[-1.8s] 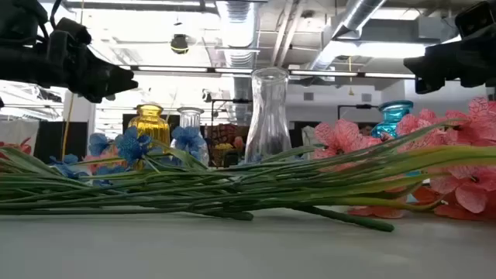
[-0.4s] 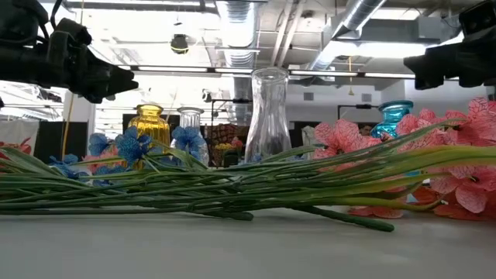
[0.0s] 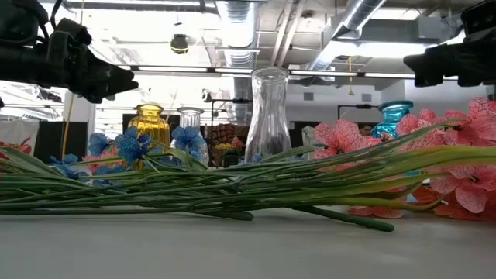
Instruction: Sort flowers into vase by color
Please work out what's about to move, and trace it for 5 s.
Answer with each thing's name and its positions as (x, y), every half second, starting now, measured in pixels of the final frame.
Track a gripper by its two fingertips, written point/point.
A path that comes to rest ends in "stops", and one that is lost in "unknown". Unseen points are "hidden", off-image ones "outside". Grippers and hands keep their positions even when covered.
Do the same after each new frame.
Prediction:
robot's right gripper: (422, 56)/(403, 63) outside/(412, 0) outside (406, 2)/(393, 29) outside/(387, 16) (368, 10)/(373, 25) (342, 52)/(347, 64) (334, 105)/(337, 107) (361, 147)/(357, 147) (376, 175)/(365, 175) (375, 178)/(372, 178)

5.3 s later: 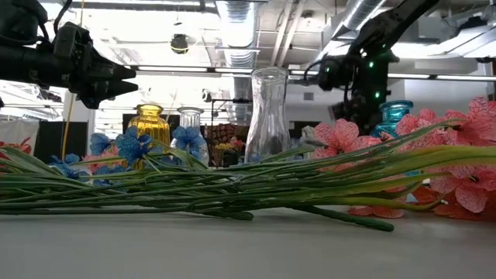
pink flower stem: hidden (378, 124) (354, 97) (314, 70) (277, 50) (239, 50) (219, 48) (217, 42) (215, 42) (212, 41) (210, 42)
robot's left gripper: (137, 87)/(135, 76) (137, 86)/(135, 73) (137, 86)/(135, 73) (138, 64)/(134, 44) (140, 53)/(134, 28) (157, 62)/(154, 35) (189, 53)/(187, 25) (216, 42)/(214, 15) (218, 34)/(218, 33) (219, 34)/(219, 33) (219, 44)/(219, 43)
robot's right gripper: (367, 159)/(366, 159) (359, 129)/(359, 129) (334, 109)/(334, 108) (297, 67)/(296, 66) (268, 43)/(268, 41) (237, 54)/(236, 51) (217, 45)/(217, 42) (216, 42)/(216, 39) (216, 42)/(216, 38) (216, 48)/(216, 33) (218, 52)/(224, 36)

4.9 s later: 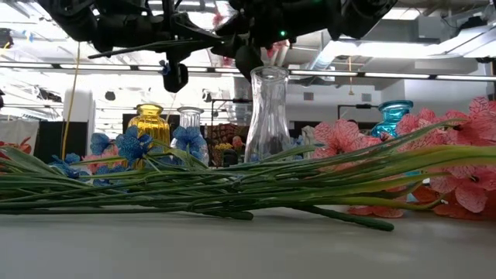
pink flower stem: (209, 40) (211, 51) (210, 36) (205, 18) (215, 31) (215, 43) (215, 56) (217, 58) stops
robot's left gripper: (219, 41)/(219, 40) (217, 56)/(217, 56) (218, 39)/(218, 39) (218, 21)/(218, 21) (227, 39)/(227, 38) (231, 67)/(232, 65) (220, 77)/(221, 69) (190, 74)/(192, 67) (160, 109)/(166, 107) (167, 143)/(172, 143) (175, 160)/(177, 162)
robot's right gripper: (215, 50)/(220, 33) (230, 49)/(238, 36) (254, 40)/(263, 34) (271, 59)/(279, 59) (267, 76)/(274, 74) stops

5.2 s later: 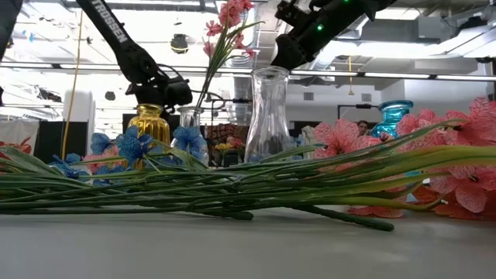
pink flower stem: (130, 164) (129, 164) (128, 163) (122, 152) (114, 128) (108, 99) (102, 70) (101, 31) (116, 14) (141, 12) (167, 9)
robot's left gripper: (172, 168)/(173, 171) (165, 173)/(165, 175) (164, 176)/(164, 176) (157, 165)/(157, 165) (142, 133)/(142, 133) (133, 107)/(133, 107) (142, 95)/(142, 95) (133, 51)/(133, 51) (101, 7)/(101, 7) outside outside
robot's right gripper: (267, 75)/(274, 73) (267, 75)/(274, 73) (267, 75)/(274, 73) (267, 75)/(274, 73) (264, 68)/(266, 63) (261, 57)/(262, 52) (260, 45)/(260, 39) (248, 20)/(249, 18) outside outside outside

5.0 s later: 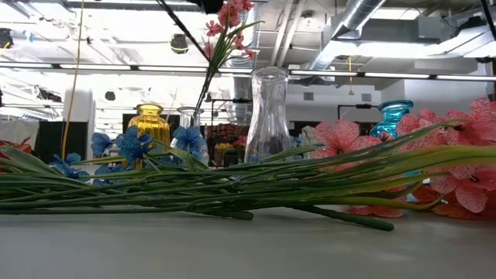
pink flower stem: (167, 9) (198, 16) (202, 18) (232, 27) (256, 25) (240, 23) (225, 27) (219, 27) (220, 27) (214, 27) (198, 27)
robot's left gripper: outside outside outside outside outside (135, 17)/(131, 3) outside outside outside outside outside
robot's right gripper: outside outside (159, 3)/(159, 3) (190, 7)/(190, 7) (236, 25)/(236, 25) (215, 9)/(215, 9) outside outside outside outside/(198, 1) (231, 1)/(235, 10)

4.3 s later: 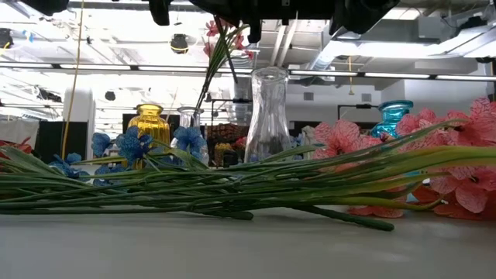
pink flower stem: (221, 27) (205, 27) (189, 27) (178, 28) (186, 36) (190, 50) (188, 57) stops
robot's left gripper: outside outside outside (180, 16)/(180, 16) (196, 52)/(196, 52) (195, 70)/(199, 66) (178, 83)/(182, 76) (159, 82)/(161, 74) (154, 83)/(153, 75) stops
robot's right gripper: outside (212, 3)/(217, 12) outside/(259, 5) (271, 15)/(273, 24) (273, 19)/(276, 28) (273, 19)/(276, 29) (280, 32)/(283, 42) (293, 50)/(298, 60) (292, 71)/(298, 79) (288, 123)/(295, 128) (289, 142)/(295, 147)

